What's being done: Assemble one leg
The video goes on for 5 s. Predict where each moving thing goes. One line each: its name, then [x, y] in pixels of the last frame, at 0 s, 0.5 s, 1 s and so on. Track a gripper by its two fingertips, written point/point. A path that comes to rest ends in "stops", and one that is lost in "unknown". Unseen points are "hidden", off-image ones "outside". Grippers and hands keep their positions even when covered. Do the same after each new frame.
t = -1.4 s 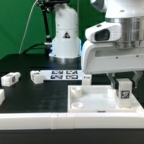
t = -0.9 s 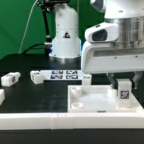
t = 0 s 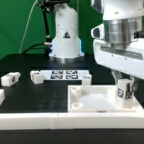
gripper: [122, 86]/[131, 89] [118, 84]/[138, 91] [113, 86]/[141, 88] [111, 89]/[137, 86] [118, 88]/[130, 86] [118, 88]/[130, 87] [117, 86]/[128, 88] [119, 86]/[126, 89] [113, 85]/[135, 90] [108, 88]/[136, 87] [111, 89]/[137, 86]

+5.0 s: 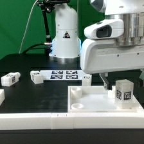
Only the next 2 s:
white tagged table leg: [124, 94] [123, 95] [121, 95] [116, 95] [111, 95]
white square tabletop: [101, 100] [100, 100] [99, 100] [95, 99] [92, 98]
gripper: [111, 89]/[137, 86] [118, 88]/[129, 87] [116, 88]/[129, 87] [110, 87]/[122, 89] [106, 87]/[117, 89]

